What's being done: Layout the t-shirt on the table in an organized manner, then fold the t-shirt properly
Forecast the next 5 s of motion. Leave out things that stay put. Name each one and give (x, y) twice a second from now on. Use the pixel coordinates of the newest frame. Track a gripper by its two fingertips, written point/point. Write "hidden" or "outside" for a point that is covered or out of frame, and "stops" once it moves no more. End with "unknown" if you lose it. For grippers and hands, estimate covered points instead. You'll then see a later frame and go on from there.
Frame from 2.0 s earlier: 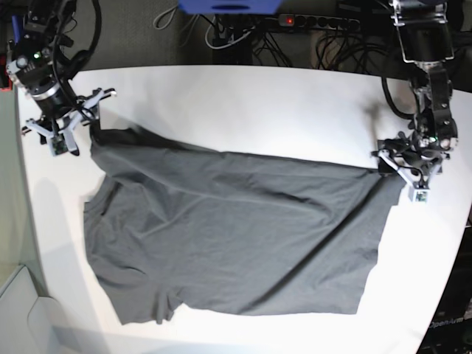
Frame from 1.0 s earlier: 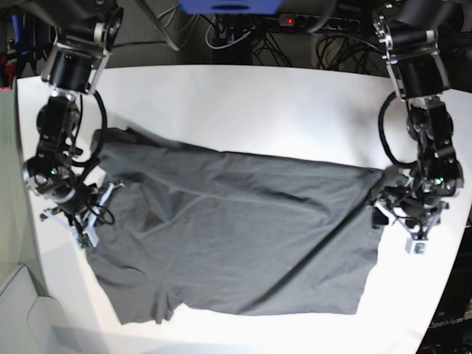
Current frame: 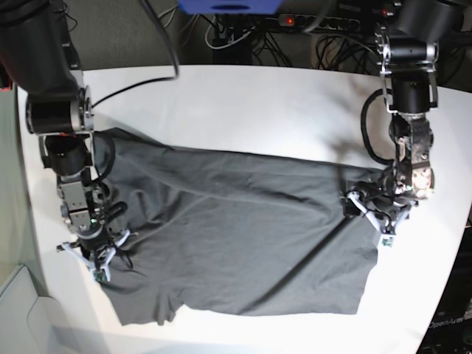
gray t-shirt: (231, 227) (231, 227) (231, 227) (231, 227) (231, 227) (231, 228) (235, 233) (248, 246) (244, 243) stops
robot's left gripper: (372, 216)/(345, 212) (370, 225)/(343, 222) (371, 217)/(345, 213) (373, 203)/(347, 199) (375, 207)/(347, 202) (390, 196)/(363, 195) (389, 191)/(362, 190) (394, 187)/(366, 184) (414, 173)/(386, 174) stops
robot's right gripper: (111, 262)/(110, 262) (79, 250)/(78, 250) (79, 149)/(59, 154) (88, 117)/(60, 121) (118, 126)/(90, 132) (105, 152)/(104, 153) (115, 173)/(113, 174) (132, 254)/(130, 255) (164, 251)/(142, 264) (135, 207)/(114, 216) (134, 196)/(113, 205)

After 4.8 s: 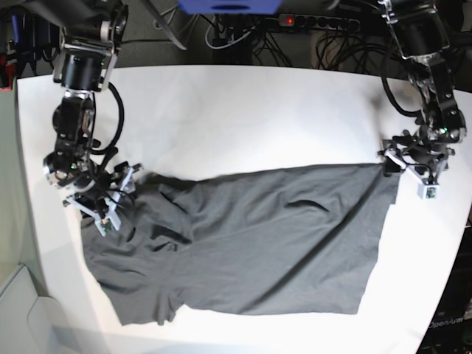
gray t-shirt: (244, 243) (244, 243) (244, 243) (244, 244) (243, 244) (241, 241) (238, 234) (235, 227) (229, 220) (223, 209) (231, 207)
robot's left gripper: (413, 173)/(385, 173) (412, 169)/(385, 169) (413, 171)/(385, 170) (413, 169)/(385, 169) (414, 169)/(386, 169) (426, 176)/(399, 175) (439, 186)/(412, 184) (438, 224)/(410, 225) (397, 236)/(369, 232) (381, 216)/(355, 212) (373, 209)/(351, 205)
robot's right gripper: (136, 197)/(115, 206) (114, 199)/(93, 206) (121, 193)/(101, 199) (117, 199)/(115, 200) (109, 199)/(106, 200) (113, 194)/(111, 195) (109, 143)/(107, 143) (154, 93)/(152, 94) (143, 72)/(141, 72) (114, 57)/(112, 57) (119, 66)/(117, 66)

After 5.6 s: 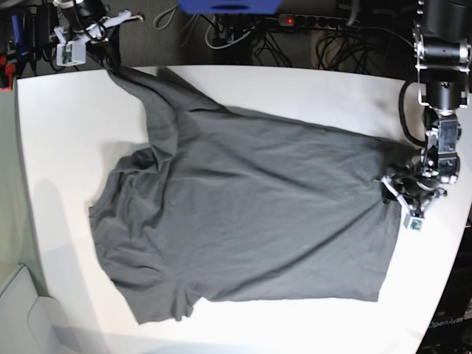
gray t-shirt: (240, 204) (240, 203) (240, 202) (239, 201) (238, 199) (234, 198) (233, 199) (233, 199) (223, 206) (218, 209) (218, 209)
robot's left gripper: (400, 203)/(385, 200) (418, 201)/(383, 195) (414, 202)/(378, 194) (432, 172)/(396, 167) (439, 170)/(402, 166) (437, 173)/(399, 168) (451, 168)/(414, 166) (464, 134)/(426, 132) (459, 118)/(422, 119) (421, 138)/(383, 139) (391, 140)/(352, 140)
robot's right gripper: (117, 69)/(115, 70) (117, 50)/(94, 53) (73, 146)/(58, 146) (125, 186)/(124, 187) (125, 205)/(124, 205) (98, 248)/(97, 248) (173, 206)/(172, 206) (237, 174)/(236, 174) (193, 222)/(191, 222) (200, 224)/(198, 224) (197, 211)/(196, 212)

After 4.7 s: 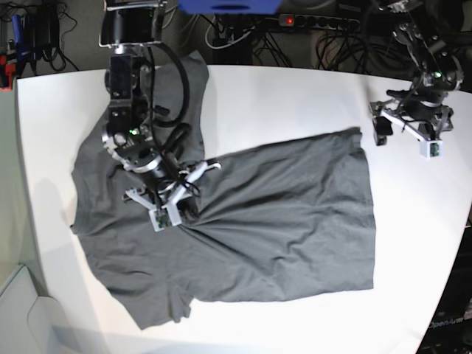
robot's left gripper: (416, 140)/(377, 142) (385, 144)/(346, 145) (363, 145)/(333, 149) (350, 142)/(348, 143) (380, 187)/(378, 188) (361, 219)/(359, 221) (363, 218)/(324, 241) (392, 208)/(355, 233) (362, 234)/(343, 244) (362, 232)/(348, 239) (362, 237)/(349, 244)
robot's right gripper: (197, 216)/(196, 217) (205, 207)/(203, 208) (204, 207)/(203, 207) (199, 206)/(198, 207) (198, 206)/(197, 207) (198, 205)/(197, 206) (196, 204)/(195, 204) (196, 204)/(195, 204) (195, 197)/(193, 197) stops

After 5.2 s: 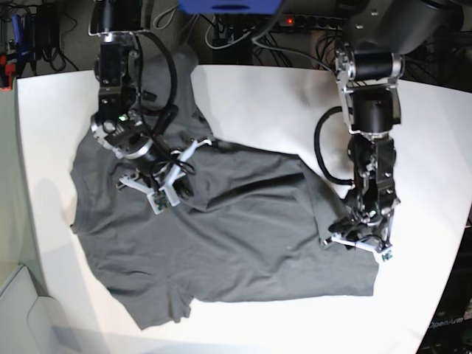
gray t-shirt: (211, 214) (211, 214) (211, 214) (211, 214) (211, 214) (211, 214) (211, 214) (211, 214) (211, 214) (211, 214) (218, 207)
robot's left gripper: (362, 236)/(348, 243) (364, 234)/(346, 243) (363, 234)/(344, 244) (357, 228)/(344, 235) (353, 229)/(348, 232) (362, 229)/(356, 232) (385, 207)/(373, 216) (358, 231)/(342, 240) (360, 226)/(344, 236) (354, 223)/(339, 232) (348, 228)/(347, 228)
robot's right gripper: (192, 195)/(191, 195) (192, 195)/(191, 195) (192, 195)/(191, 195) (192, 195)/(191, 195) (191, 191)/(190, 192) (191, 191)/(190, 192) (202, 185)/(201, 186) (193, 174)/(192, 175) (189, 175)/(188, 176) stops

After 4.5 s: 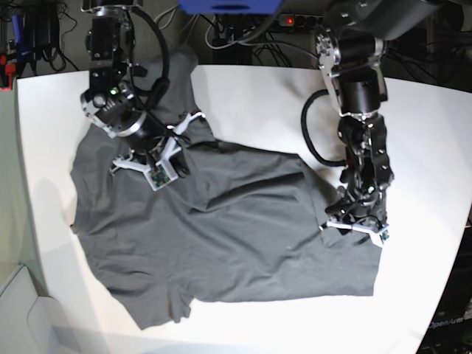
gray t-shirt: (211, 214) (218, 207) (225, 200) (234, 191) (246, 179) (246, 179) (246, 179) (242, 177) (242, 178) (246, 178) (250, 178)
robot's left gripper: (354, 223)/(339, 232) (348, 228)/(347, 228) (395, 184)/(394, 185) (420, 111)/(419, 112) (411, 93)/(403, 107) (427, 85)/(420, 113) (411, 146)/(394, 172) (400, 160)/(384, 186) (388, 178)/(369, 202) (414, 170)/(395, 194) (429, 205)/(407, 228)
robot's right gripper: (188, 173)/(187, 174) (188, 173)/(187, 174) (182, 174)/(181, 175) (185, 171)/(184, 171) (184, 157)/(183, 157) (182, 160)/(181, 160) (176, 156)/(175, 157) (139, 180)/(139, 180) (131, 196)/(129, 196) (130, 192)/(129, 192) (131, 183)/(130, 184)

